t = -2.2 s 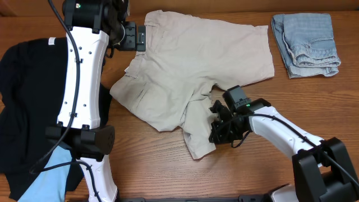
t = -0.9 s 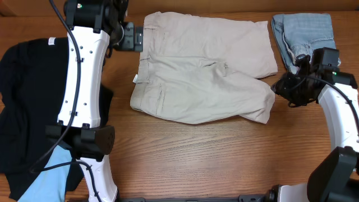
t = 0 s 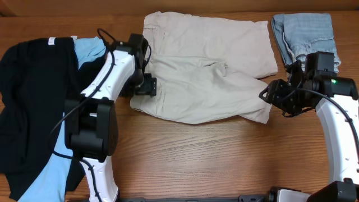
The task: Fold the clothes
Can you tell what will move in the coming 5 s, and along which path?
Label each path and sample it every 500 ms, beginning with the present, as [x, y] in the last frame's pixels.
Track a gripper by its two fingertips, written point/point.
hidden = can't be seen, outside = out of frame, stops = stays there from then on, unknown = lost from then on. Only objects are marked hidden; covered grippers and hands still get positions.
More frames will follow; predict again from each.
beige shorts: [201, 67] [202, 68] [203, 68] [202, 66] [201, 63] [201, 61] [199, 66] [197, 72] [197, 79] stops
robot's left gripper: [129, 96]/[151, 95] [141, 105]/[145, 105] [141, 93]/[141, 93] [143, 83]/[143, 83] [136, 79]/[136, 79] [130, 78]/[130, 78] [129, 81]/[129, 81] [115, 89]/[136, 91] [112, 87]/[135, 88] [109, 99]/[133, 95] [120, 119]/[135, 109]
robot's right gripper: [259, 96]/[270, 102] [260, 98]/[271, 104] [253, 122]/[262, 129] [250, 126]/[258, 133] [258, 131]/[258, 131] [279, 106]/[279, 106] [281, 107]/[281, 107] [273, 118]/[275, 119] [268, 118]/[280, 125] [255, 127]/[268, 136] [260, 127]/[271, 139]

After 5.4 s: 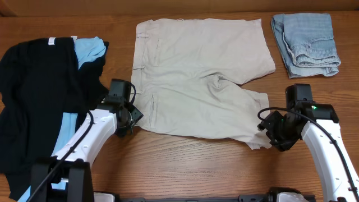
beige shorts: [197, 79] [199, 80] [200, 80] [199, 78] [206, 77] [216, 78] [213, 78] [208, 78] [202, 76] [196, 73] [190, 70]
robot's left gripper: [125, 127]/[135, 116] [131, 122]/[132, 122] [131, 122]/[132, 122] [127, 111]/[127, 111] [121, 83]/[122, 83] [118, 86]/[118, 86] [129, 102]/[129, 102] [128, 87]/[128, 87] [119, 70]/[119, 70] [98, 65]/[120, 51] [104, 78]/[129, 67]
robot's right gripper: [259, 130]/[270, 142] [258, 131]/[269, 143] [247, 141]/[256, 152] [261, 138]/[261, 138] [288, 98]/[288, 98] [311, 87]/[311, 87] [303, 71]/[303, 71] [281, 44]/[281, 44] [258, 37]/[258, 37] [243, 37]/[266, 43] [245, 61]/[267, 67]

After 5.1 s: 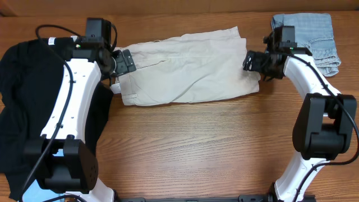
beige shorts: [189, 70] [189, 70] [194, 75] [203, 83] [207, 86] [208, 87] [208, 88] [208, 88] [208, 88] [192, 78] [184, 73]
robot's left gripper: [102, 76]/[128, 65] [93, 65]/[120, 54] [93, 68]/[120, 56] [96, 72]/[123, 63] [128, 68]/[144, 67] [145, 72]/[145, 72] [180, 62]/[180, 62] [189, 58]/[189, 58] [183, 62]/[183, 62] [156, 53]/[156, 53] [145, 56]/[145, 56]
robot's right gripper: [244, 66]/[266, 72] [242, 76]/[255, 80] [252, 90]/[252, 90] [269, 106]/[270, 106] [261, 82]/[277, 89] [245, 71]/[251, 72] [221, 62]/[221, 62] [196, 65]/[196, 65] [202, 67]/[202, 67] [208, 70]/[208, 70] [220, 64]/[220, 64]

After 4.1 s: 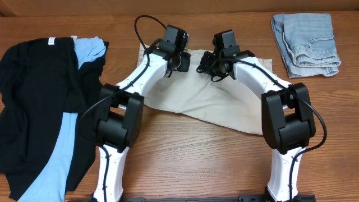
beige shorts: [208, 88] [187, 75] [183, 73] [182, 72] [181, 73] [198, 81] [206, 85] stops
robot's left gripper: [181, 60]/[181, 60] [148, 51]/[148, 51] [145, 57]/[148, 57] [134, 60]/[157, 60] [139, 52]/[164, 50] [139, 58]/[164, 58] [155, 69]/[155, 69] [151, 75]/[151, 75] [135, 49]/[153, 49] [121, 58]/[141, 60] [128, 68]/[145, 69]
robot's right gripper: [202, 67]/[202, 67] [209, 70]/[209, 70] [224, 62]/[230, 66] [245, 70]/[257, 77] [231, 76]/[234, 77] [254, 94]/[254, 94] [262, 98]/[262, 98] [258, 93]/[267, 99] [266, 77]/[278, 84] [257, 90]/[268, 94] [256, 90]/[267, 95]

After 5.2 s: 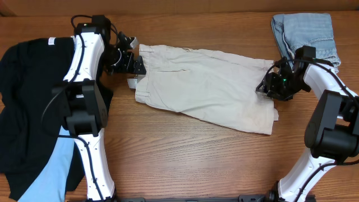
beige shorts: [207, 86] [208, 87] [208, 87] [199, 83] [187, 80] [182, 85] [182, 87] [194, 87] [205, 87] [211, 86] [216, 85]
robot's left gripper: [129, 71]/[146, 72] [137, 75]/[152, 75] [157, 80]/[158, 80] [142, 56]/[143, 56] [141, 54]/[142, 54] [134, 59]/[135, 59] [138, 70]/[139, 71] [177, 63]/[178, 63] [218, 72]/[219, 73] [224, 71]/[224, 71] [224, 64]/[249, 71]
robot's right gripper: [256, 90]/[267, 95] [256, 90]/[267, 95] [257, 91]/[267, 95] [243, 90]/[251, 93] [235, 80]/[241, 82] [234, 79]/[240, 82] [230, 87]/[230, 87] [228, 92]/[229, 92] [228, 92]/[229, 92] [247, 69]/[247, 69] [269, 64]/[269, 64]

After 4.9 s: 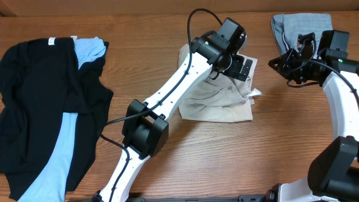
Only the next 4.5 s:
beige shorts: [216, 85] [216, 85] [216, 85] [216, 85] [216, 85] [216, 85] [218, 85] [223, 88] stops
robot's left gripper: [223, 65]/[248, 71] [210, 28]/[238, 33] [154, 13]/[184, 14] [147, 21]/[177, 22] [146, 23]/[176, 24] [145, 23]/[176, 25] [146, 22]/[176, 25] [147, 33]/[176, 36] [147, 43]/[174, 46] [147, 49]/[174, 51]
robot's right gripper: [269, 64]/[269, 64] [255, 62]/[263, 66] [213, 65]/[227, 64] [214, 69]/[219, 68] [212, 73]/[216, 73] [217, 67]/[217, 67] [240, 81]/[240, 81] [241, 89]/[251, 94] [246, 77]/[269, 85] [240, 85]/[260, 93]

